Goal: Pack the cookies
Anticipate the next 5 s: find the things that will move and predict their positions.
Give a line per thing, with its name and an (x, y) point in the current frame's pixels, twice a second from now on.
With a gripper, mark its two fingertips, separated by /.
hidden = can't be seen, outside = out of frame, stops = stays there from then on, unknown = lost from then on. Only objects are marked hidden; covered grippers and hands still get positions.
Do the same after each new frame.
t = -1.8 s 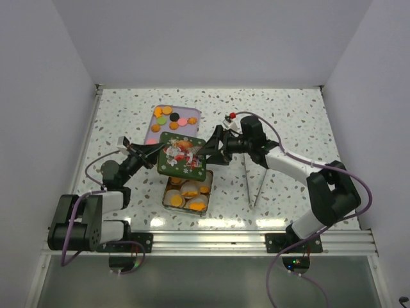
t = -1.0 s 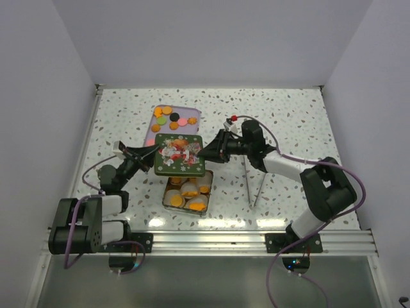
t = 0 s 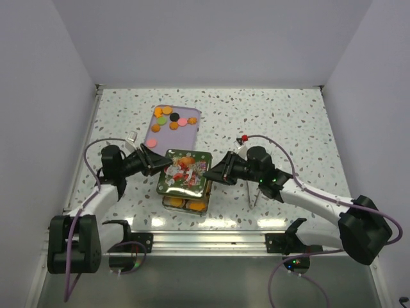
green Christmas tin lid: (184, 174) (184, 183) (187, 186) (193, 185) (196, 184) (197, 184) (197, 183) (199, 184) (201, 187) stops
square tin filled with cookies: (188, 191) (188, 191) (188, 191) (193, 193) (195, 193) (195, 193) (196, 193) (198, 194) stops
robot's left gripper: (169, 164)/(171, 160) (167, 174)/(172, 170) (171, 175)/(177, 171) (176, 170)/(182, 167) (177, 174)/(183, 171) (177, 175)/(183, 172) (180, 172)/(186, 170) (181, 172)/(188, 171) (182, 177)/(189, 175) (180, 179)/(187, 178) (180, 181)/(187, 180)
robot's right gripper: (204, 176)/(206, 177) (202, 183)/(204, 184) (206, 188)/(208, 190) (203, 186)/(214, 190) (208, 178)/(224, 181) (214, 187)/(230, 190) (216, 192)/(226, 194) (213, 192)/(225, 195) (209, 181)/(224, 185) (214, 179)/(229, 183) (218, 176)/(227, 179)

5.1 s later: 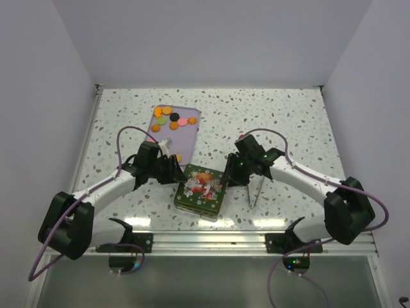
robot's left gripper: (180, 181)/(186, 180) (179, 181)/(186, 180) (179, 182)/(186, 181) (178, 182)/(186, 181) (161, 178)/(180, 175) (139, 156)/(161, 151) (113, 158)/(137, 149) (105, 170)/(127, 162) (110, 159)/(130, 152) (117, 145)/(139, 142) (118, 150)/(140, 148)
robot's right gripper: (221, 183)/(228, 185) (211, 186)/(214, 187) (200, 197)/(201, 197) (205, 200)/(205, 200) (208, 200)/(208, 200) (213, 187)/(215, 188) (228, 174)/(244, 171) (252, 180)/(271, 178) (263, 180)/(284, 180) (259, 180)/(280, 181) (262, 176)/(282, 181)

